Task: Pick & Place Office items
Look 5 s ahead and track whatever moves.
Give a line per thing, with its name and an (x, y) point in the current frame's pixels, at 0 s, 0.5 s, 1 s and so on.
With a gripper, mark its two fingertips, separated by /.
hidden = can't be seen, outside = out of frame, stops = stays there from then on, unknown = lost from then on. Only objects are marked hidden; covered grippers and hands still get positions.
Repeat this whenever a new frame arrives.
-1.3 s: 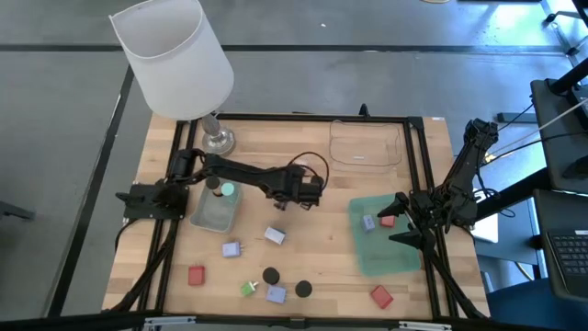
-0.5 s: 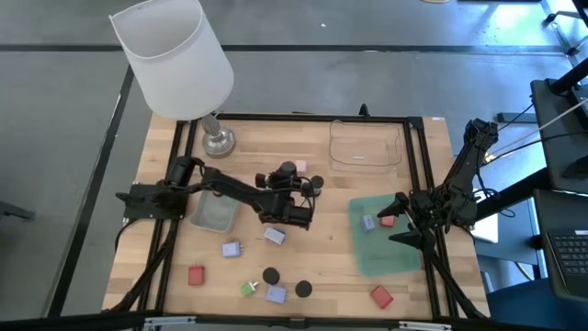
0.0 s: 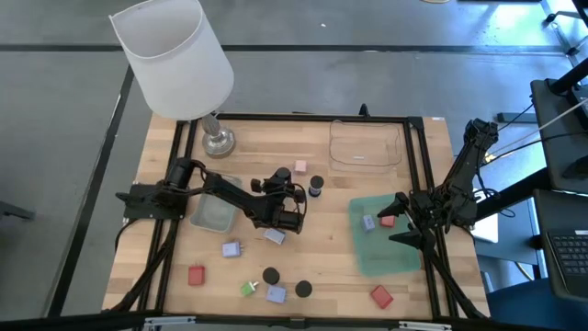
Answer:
robot's left gripper: (281, 170)/(291, 173) (280, 171)/(290, 174) (279, 173)/(292, 176) (276, 176)/(297, 182) (273, 192)/(293, 198) (268, 195)/(290, 196) (270, 191)/(292, 189) (273, 189)/(294, 187) (272, 180)/(293, 180) stops

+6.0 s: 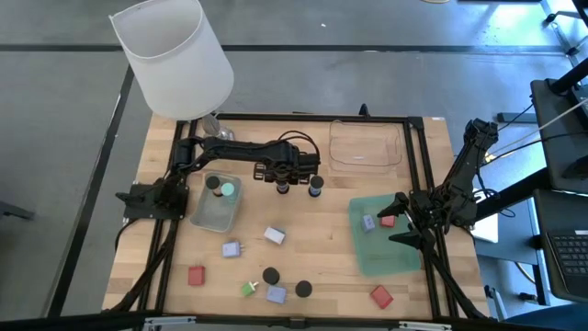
black spool of purple thread: (282, 183) (261, 187) (240, 190) (217, 197) hidden hidden hidden (209, 205) stops
robot's left gripper: (277, 179)/(288, 180) (261, 173)/(273, 173) (241, 181)/(254, 181) (205, 192)/(218, 191) (200, 200)/(213, 197) (200, 200)/(213, 196) (198, 200)/(212, 196) (198, 197)/(219, 191) (214, 196)/(238, 191) (248, 180)/(273, 181) (284, 172)/(306, 178)

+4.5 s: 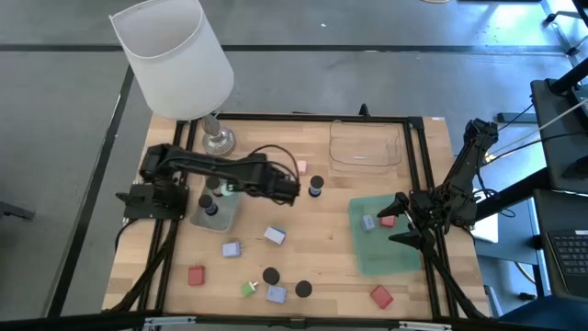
black spool of blue thread: (316, 186) (316, 186) (316, 186) (316, 186) (316, 186) (316, 186) (313, 186) (304, 183) hidden hidden hidden
robot's left gripper: (248, 180)/(273, 181) (284, 172)/(306, 178) (311, 167)/(326, 184) (315, 161)/(330, 178) (312, 167)/(328, 182) (310, 173)/(325, 186) (313, 177)/(322, 185) (303, 174)/(312, 182) (265, 169)/(277, 175) (238, 178)/(251, 181) (216, 197)/(229, 198)

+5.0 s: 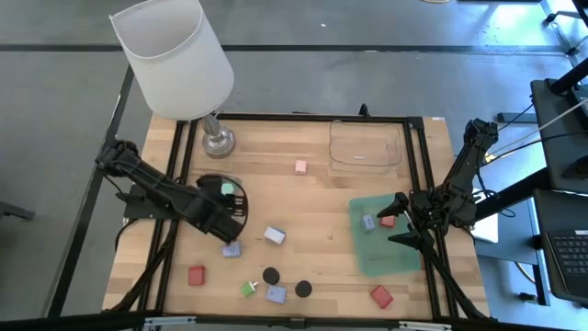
robot's left gripper: (215, 198)/(229, 199) (205, 207)/(218, 208) (194, 212)/(207, 211) (194, 212)/(207, 211) (192, 213)/(206, 212) (189, 213)/(208, 210) (195, 213)/(220, 209) (230, 217)/(254, 208) (258, 242)/(282, 232) (254, 267)/(280, 261) (257, 273)/(282, 267)

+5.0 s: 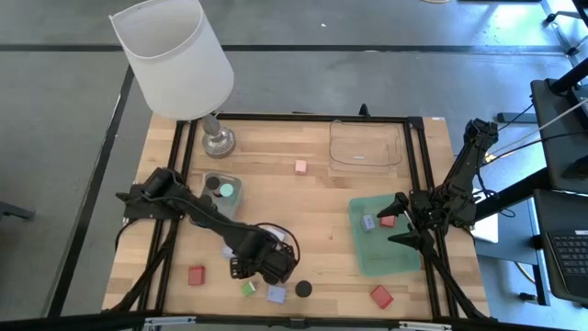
robot's left gripper: (256, 273)/(282, 267) (258, 280)/(284, 275) (263, 276)/(279, 273) (260, 265)/(273, 262) (242, 226)/(256, 222) (231, 207)/(244, 203) (209, 209)/(222, 205) (214, 220)/(227, 216) (213, 224)/(226, 220) (209, 223)/(222, 218) (206, 221)/(224, 214)

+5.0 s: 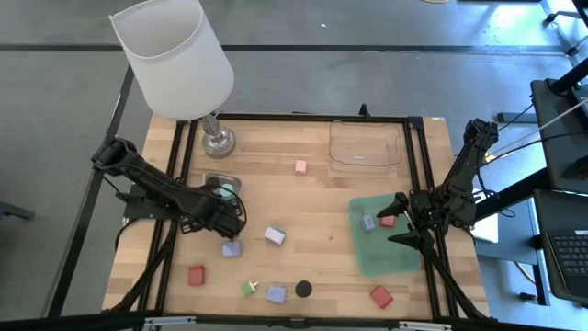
robot's left gripper: (206, 221)/(224, 214) (204, 217)/(228, 208) (214, 210)/(238, 202) (237, 208)/(259, 197) (257, 202)/(277, 193) (271, 185)/(290, 188) (275, 180)/(293, 192) (281, 193)/(296, 209) (280, 211)/(283, 239) (268, 213)/(270, 242) (246, 223)/(251, 251)

